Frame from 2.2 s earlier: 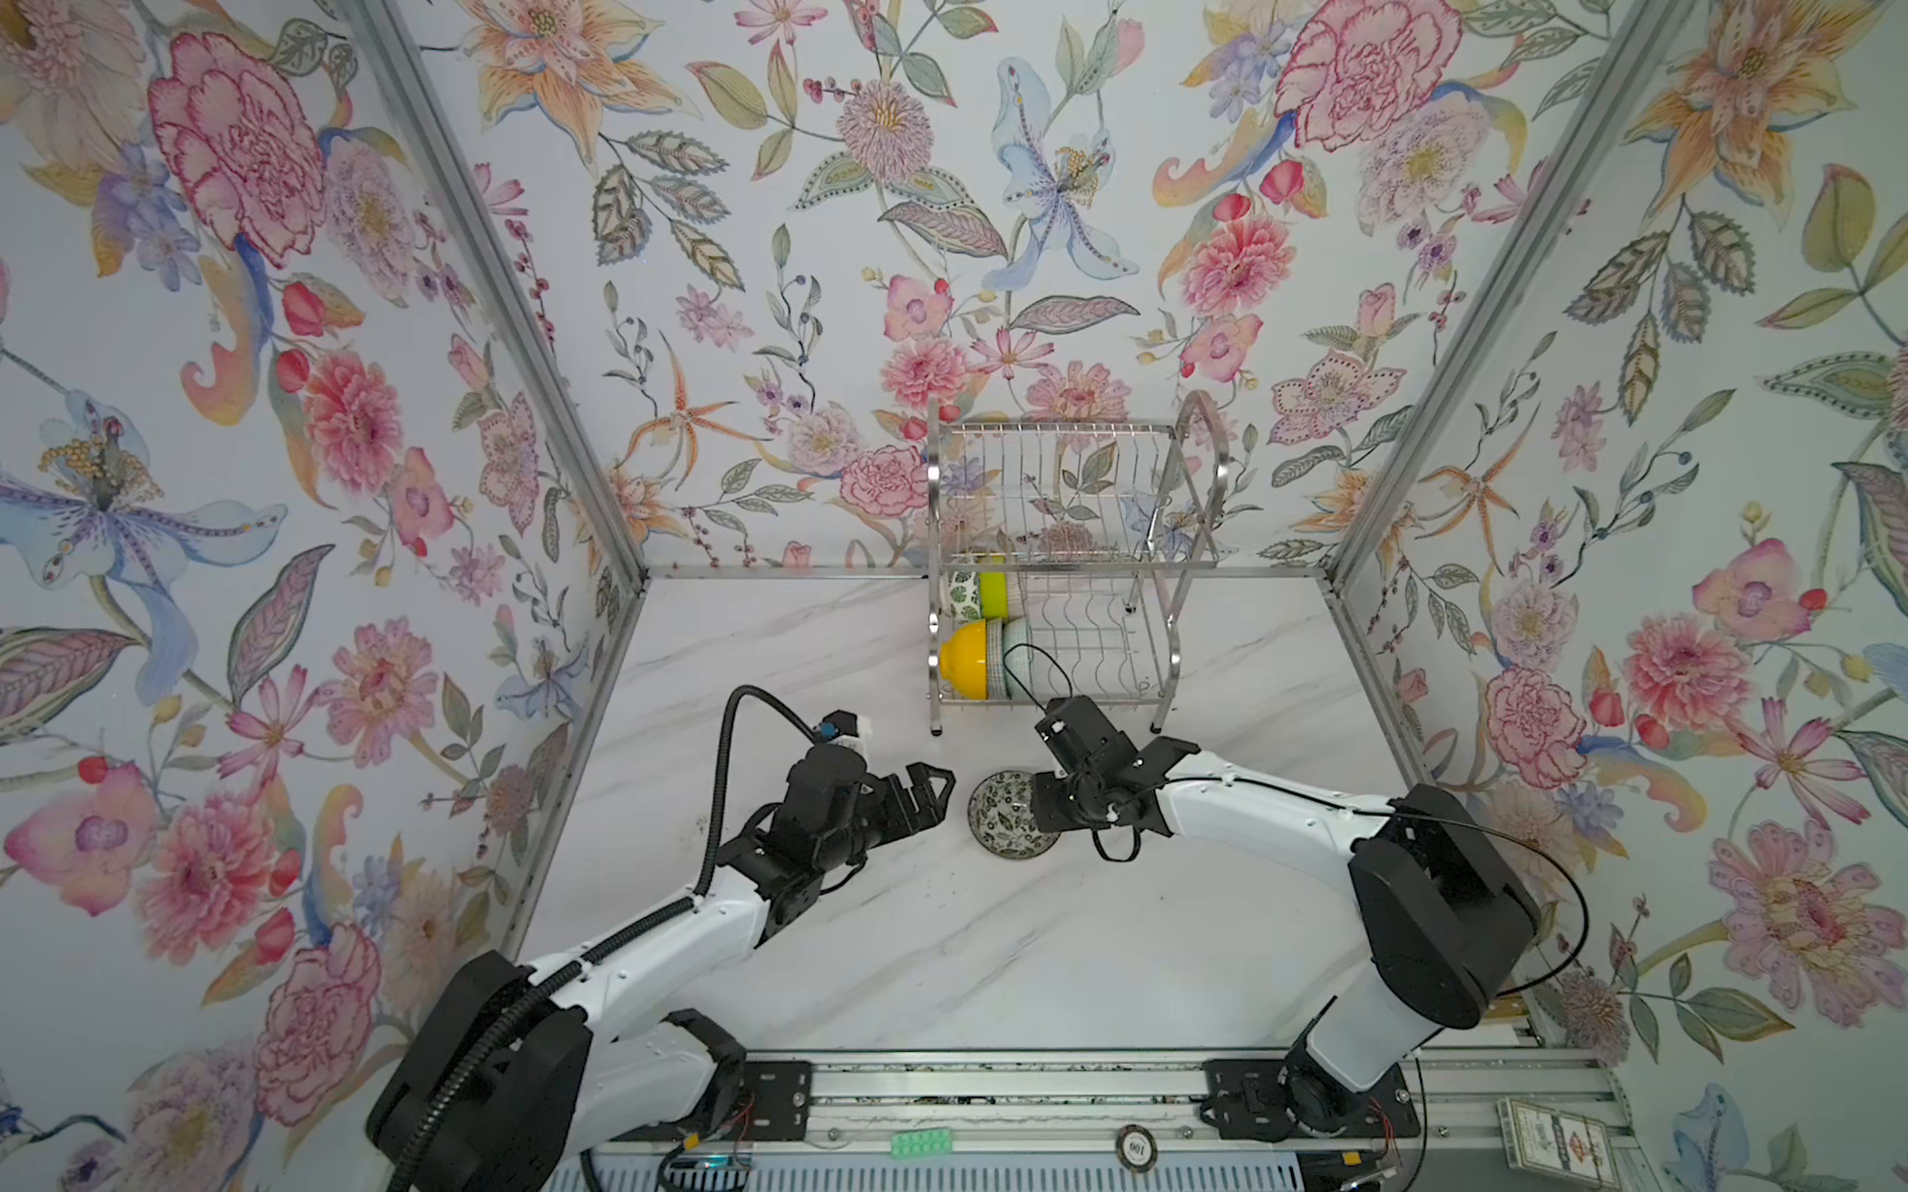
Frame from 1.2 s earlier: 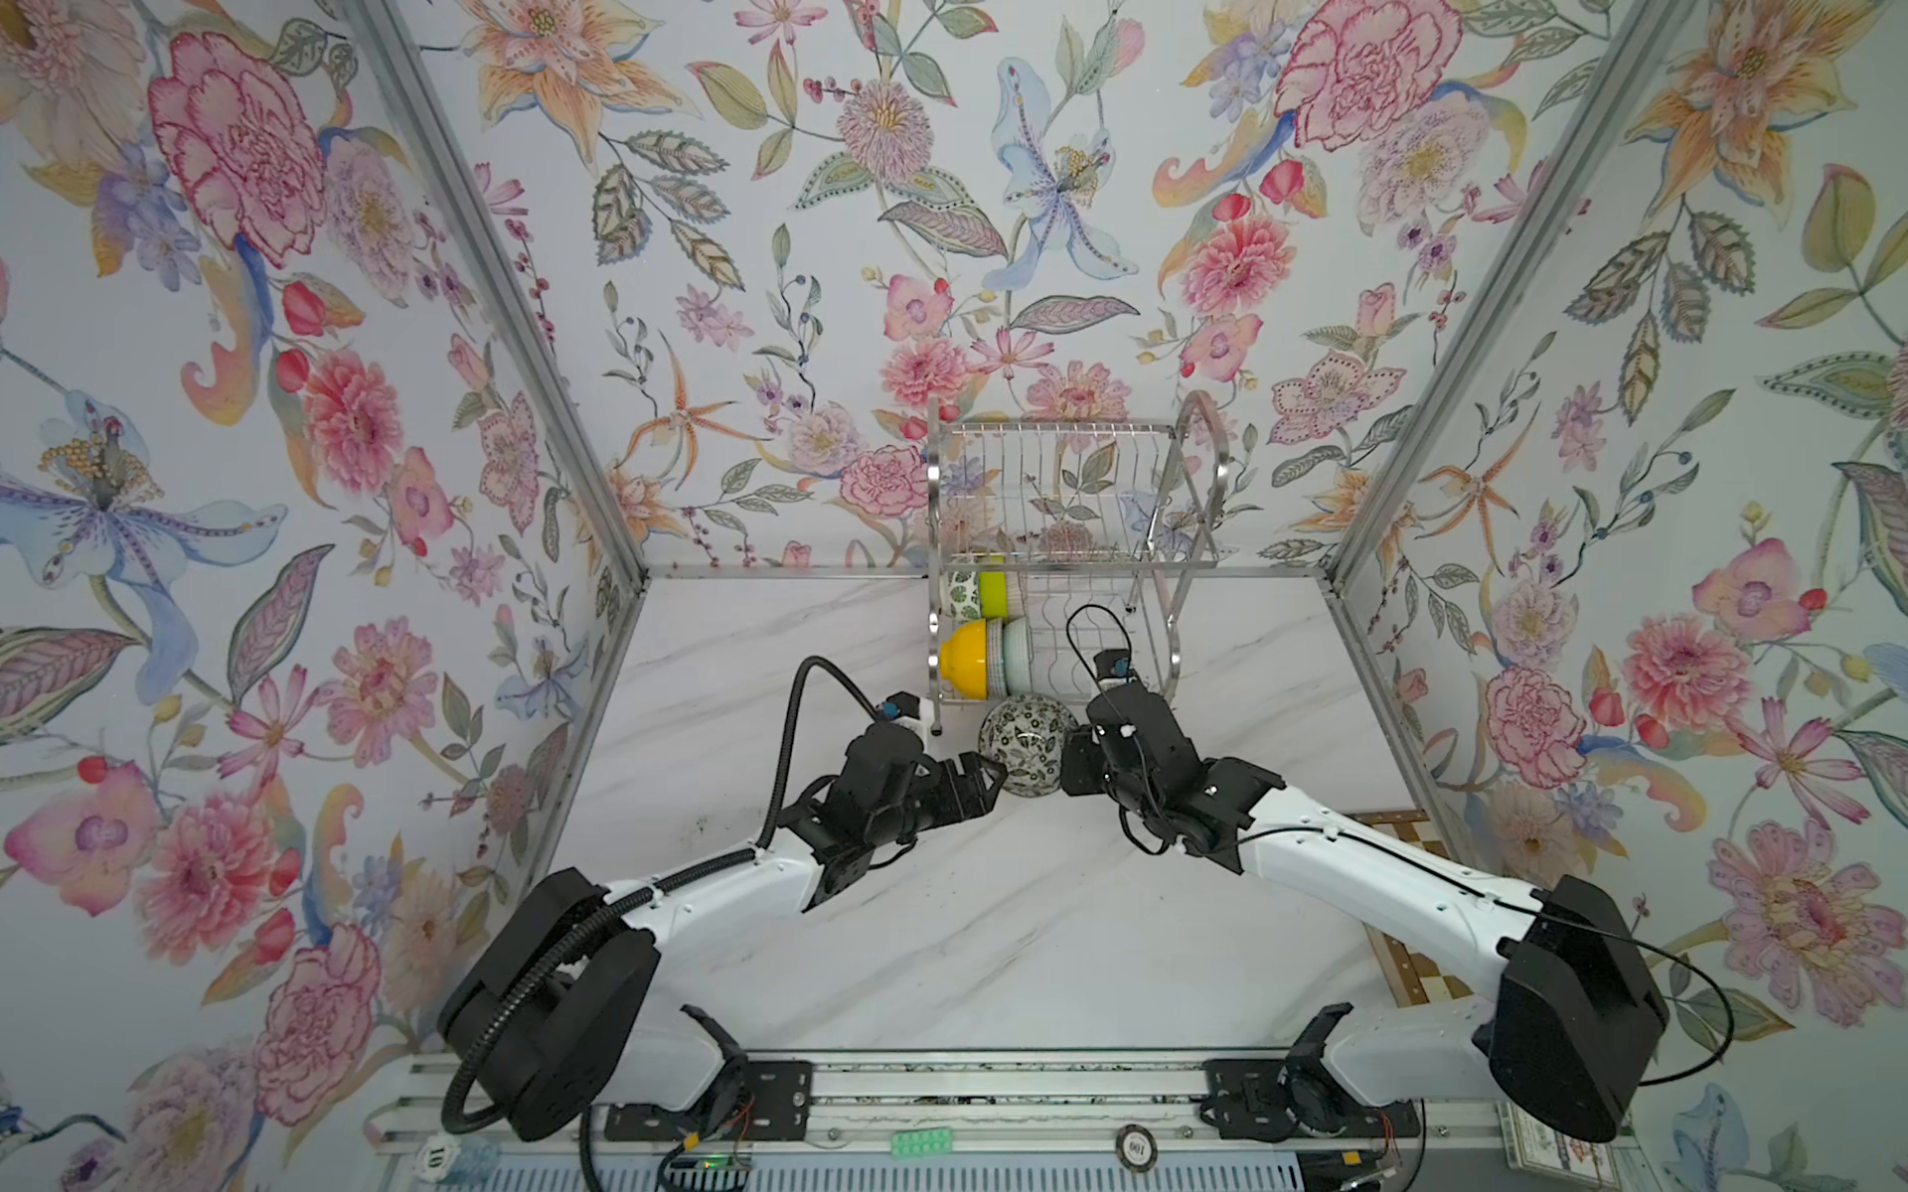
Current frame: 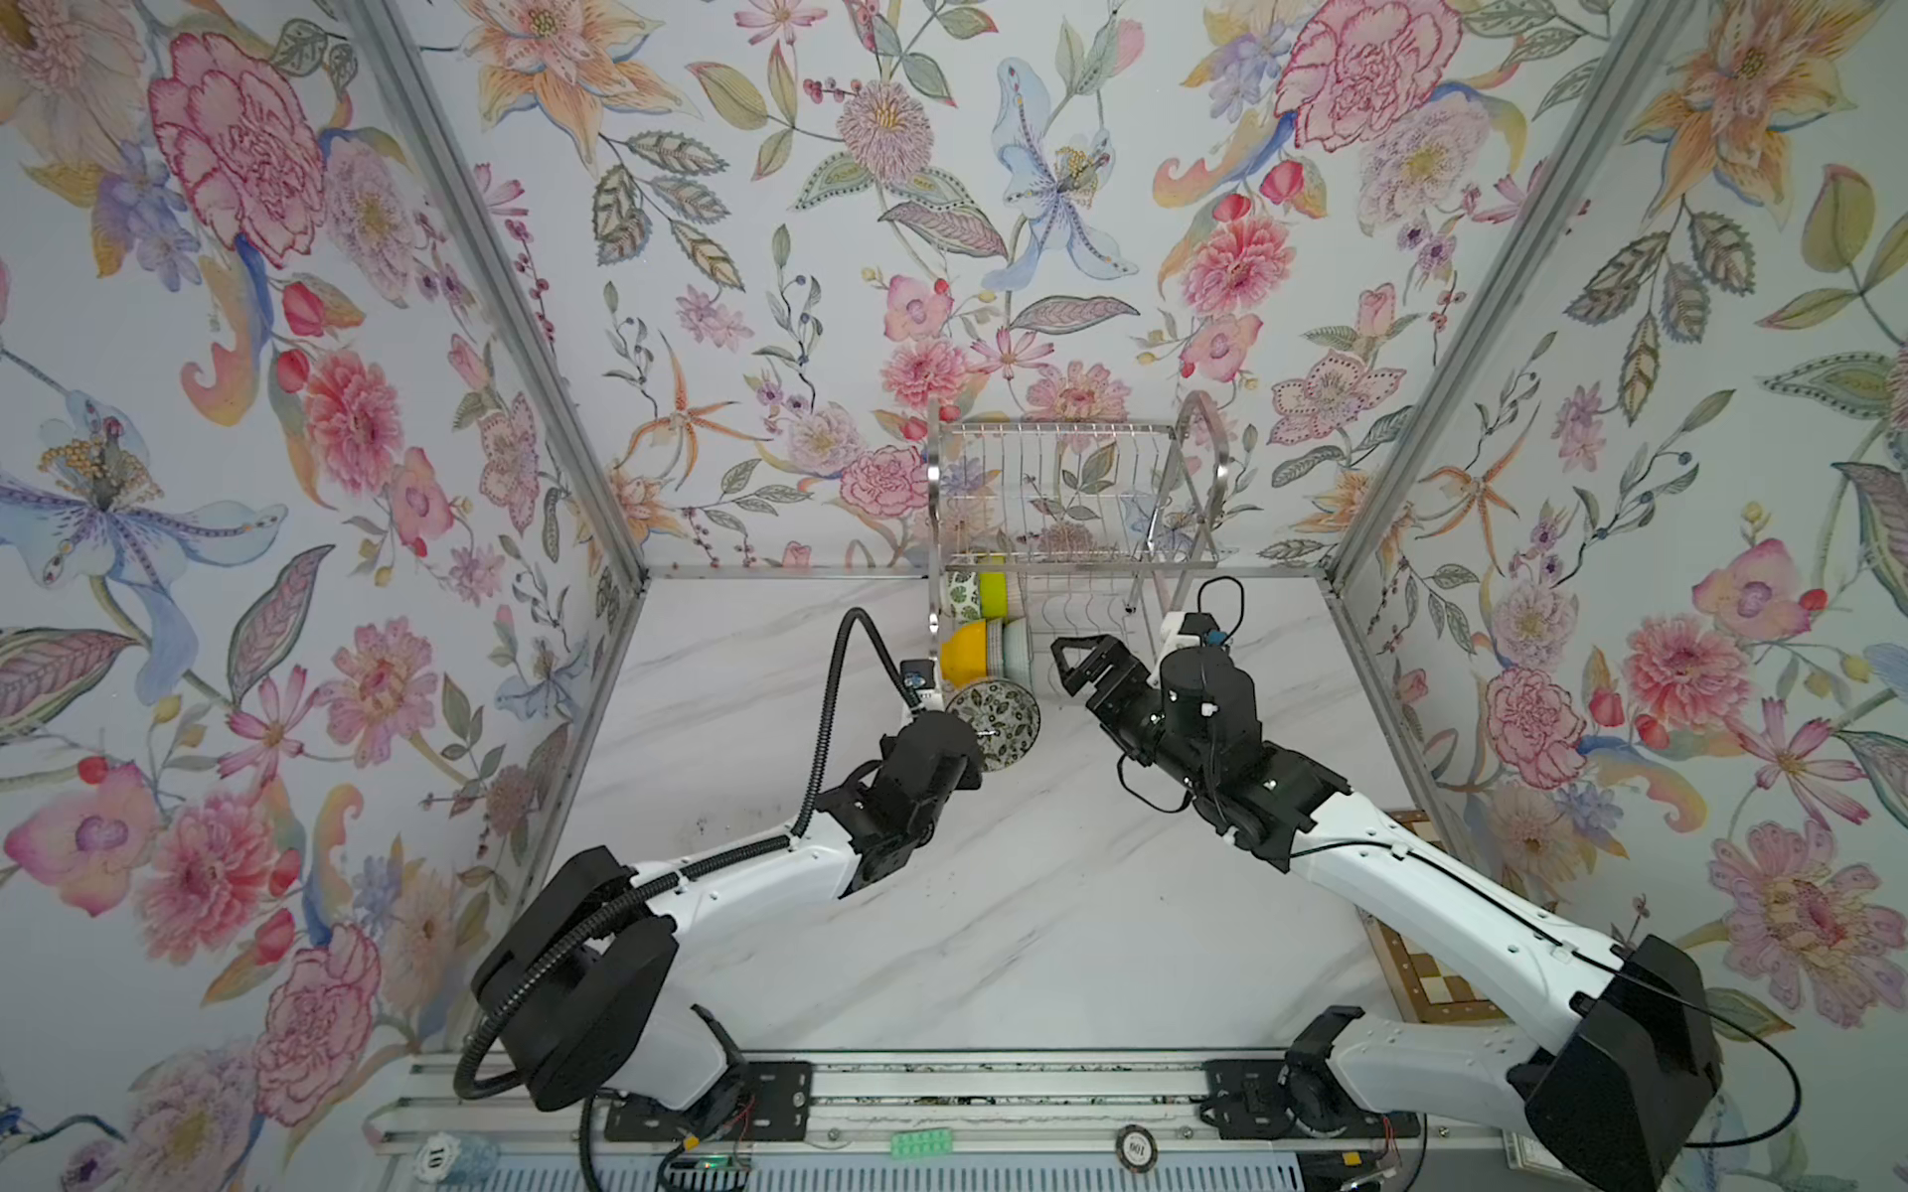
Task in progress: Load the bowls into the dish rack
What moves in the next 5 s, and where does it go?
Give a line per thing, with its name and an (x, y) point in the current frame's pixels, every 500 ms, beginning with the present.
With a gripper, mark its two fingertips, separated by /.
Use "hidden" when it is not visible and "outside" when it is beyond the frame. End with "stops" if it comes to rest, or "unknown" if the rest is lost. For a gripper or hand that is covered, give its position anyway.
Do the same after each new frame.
pink bowl with patterned interior: (993, 721) (1017, 703) (1027, 701) (1031, 693) (1027, 688) (1022, 685) (1024, 687) (1037, 691) (1064, 697) (1112, 688) (1107, 676)
robot's left gripper: (947, 719)/(954, 719) (964, 690)/(972, 690) (978, 691)/(986, 692) (986, 691)/(994, 693) (980, 691)/(987, 692) (971, 691)/(979, 692) (969, 696)/(986, 699) (954, 694)/(1002, 704) (949, 699)/(1029, 722) (955, 690)/(1031, 716) (944, 659)/(1020, 684)
robot's right gripper: (1054, 644)/(1095, 691) (1061, 635)/(1049, 698) (1067, 631)/(1042, 682) (1060, 634)/(1035, 674) (1048, 650)/(1036, 668) (1034, 660)/(1031, 664) (1034, 663)/(1032, 667) (1042, 664)/(1040, 668) (1082, 663)/(1080, 667) (1116, 653)/(1117, 656) (1089, 654)/(1091, 654)

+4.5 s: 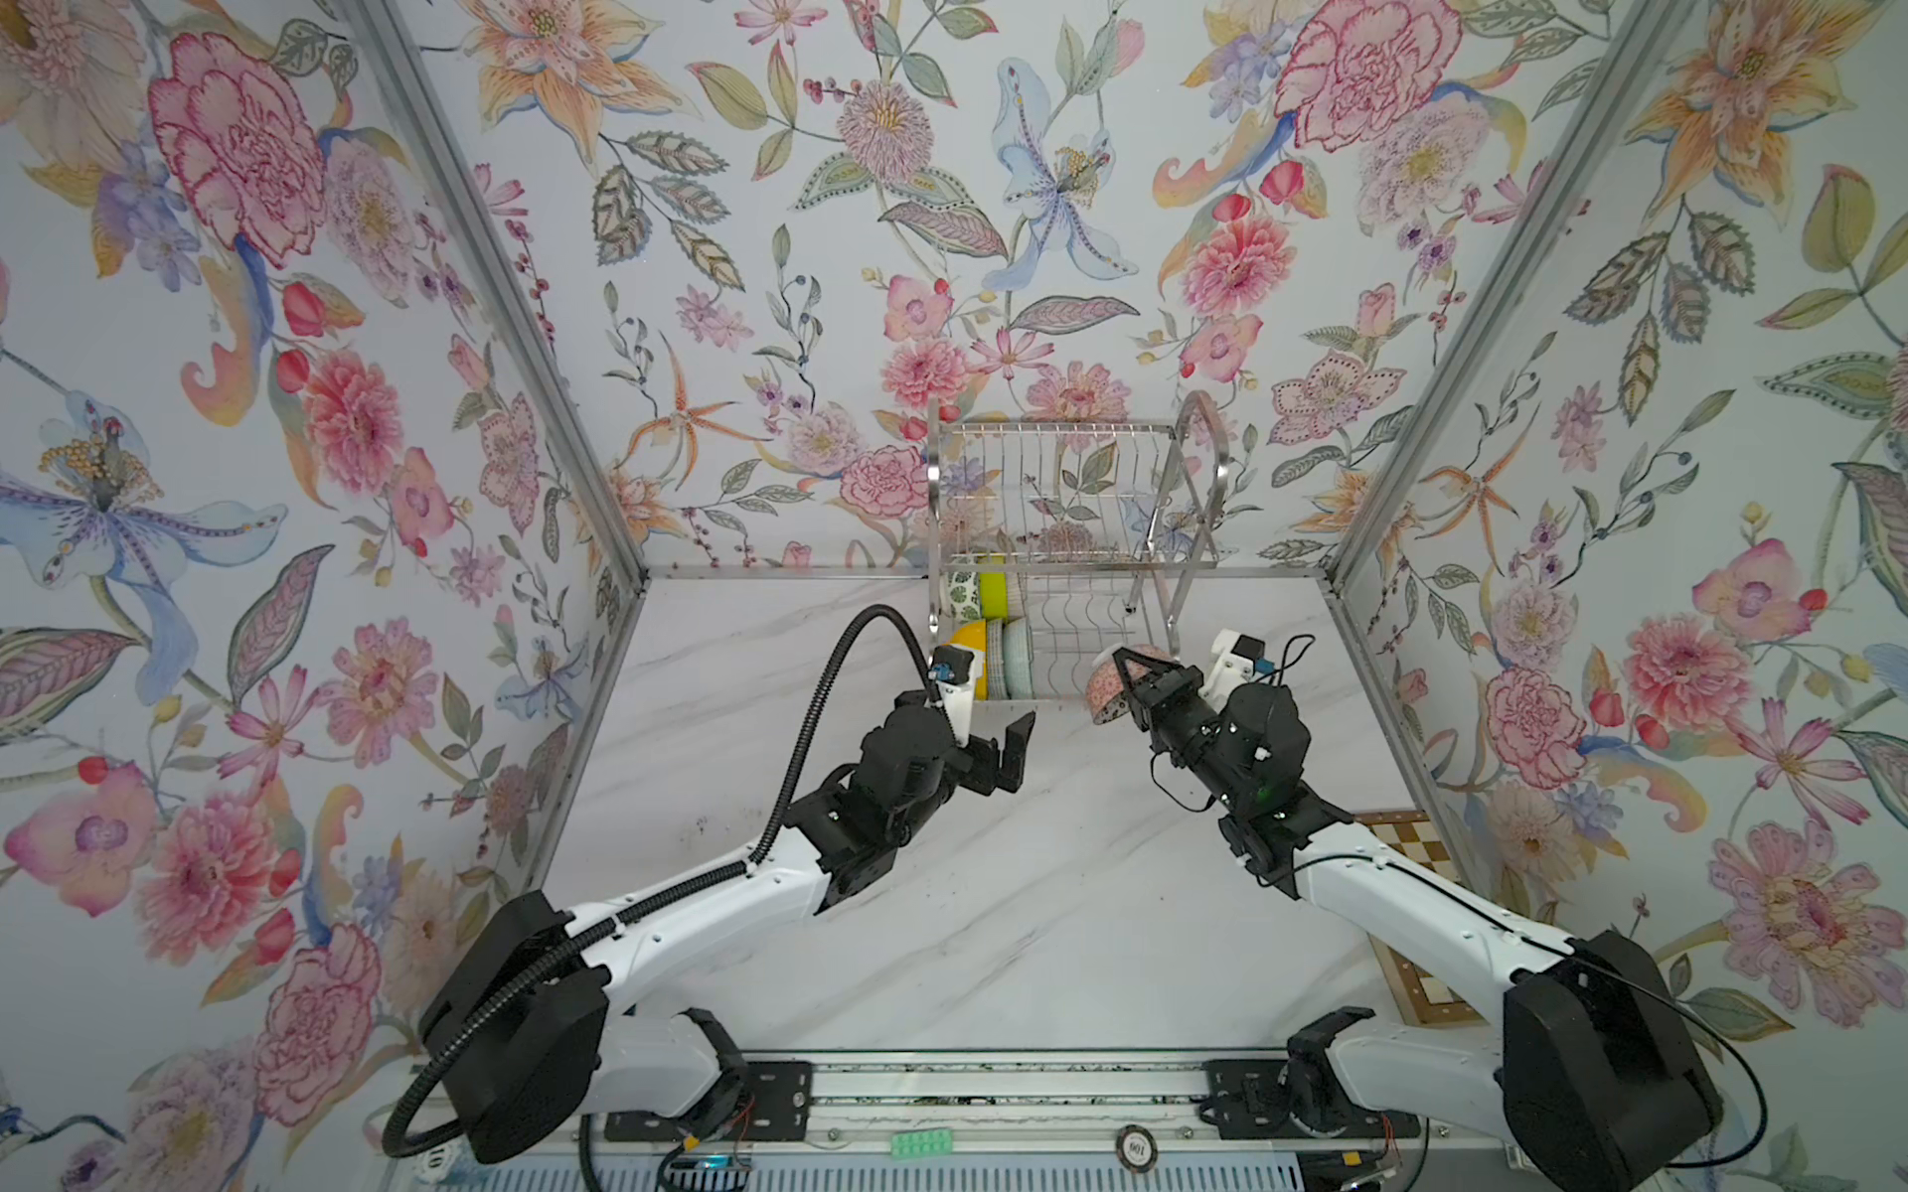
pink bowl with patterned interior: (1112, 688) (1107, 676) (1103, 665) (1082, 659) (1085, 641) (1078, 638) (1070, 641) (1066, 645) (1062, 648) stops
robot's right gripper: (1116, 653)/(1117, 656) (1089, 654)/(1091, 654) (1070, 675)/(1072, 673) (1049, 661)/(1051, 660) (1058, 636)/(1059, 636) (1058, 623)/(1059, 623) (1050, 635)/(1051, 636) (1048, 634)/(1049, 635) (1043, 637)/(1044, 638) stops

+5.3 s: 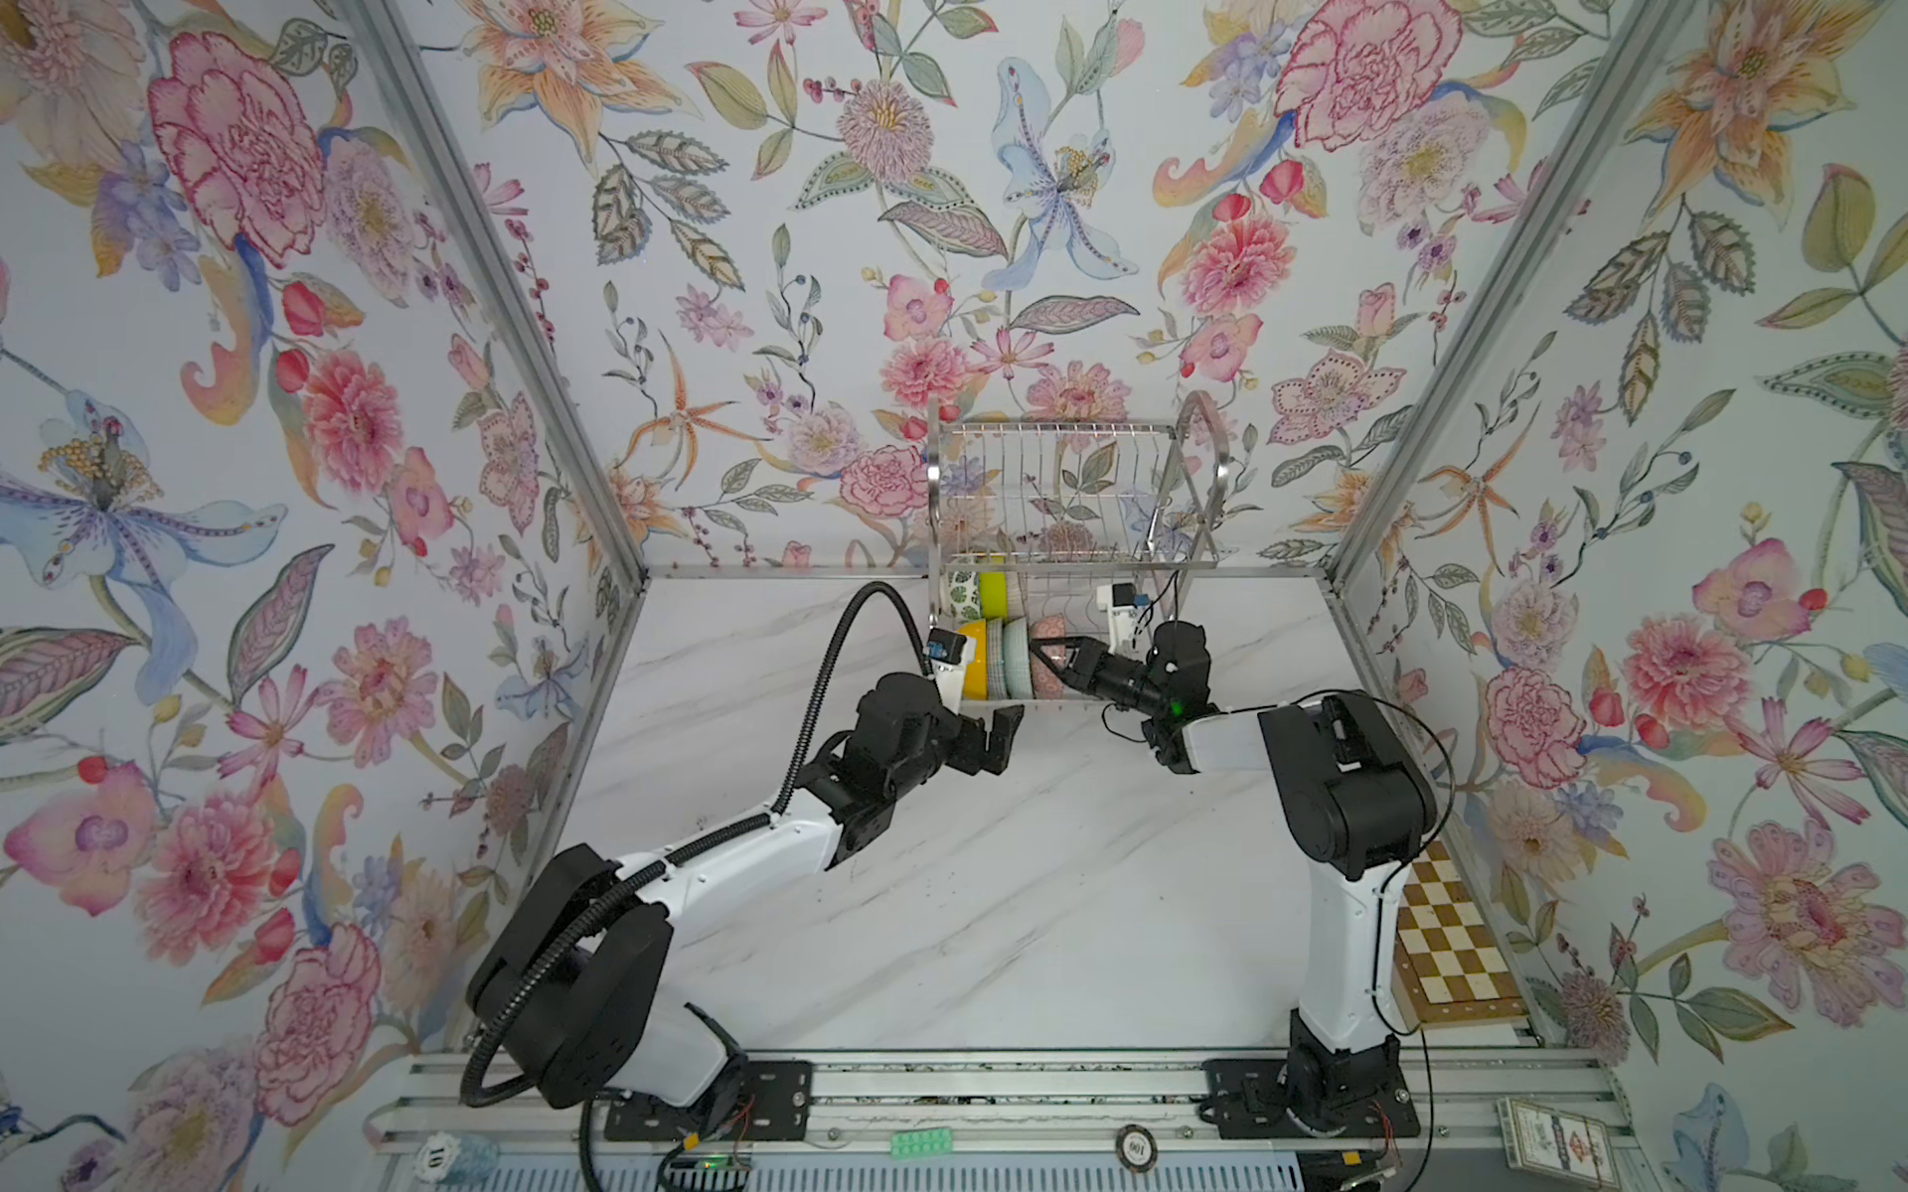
robot's left gripper: (951, 685)/(1020, 710) (951, 685)/(1020, 710) (951, 685)/(1020, 710) (951, 685)/(1020, 710) (938, 683)/(1009, 705) (808, 645)/(892, 646) (649, 724)/(728, 704) (665, 731)/(736, 716) (662, 745)/(737, 725) (666, 732)/(742, 714) (676, 753)/(754, 738)
robot's right gripper: (1032, 644)/(1037, 647) (1035, 643)/(1042, 646) (1040, 643)/(1051, 648) (1053, 654)/(1075, 658) (1049, 699)/(1095, 695) (1092, 699)/(1149, 704) (1268, 696)/(1344, 736) (1323, 761)/(1395, 810) (1280, 736)/(1359, 768) stops

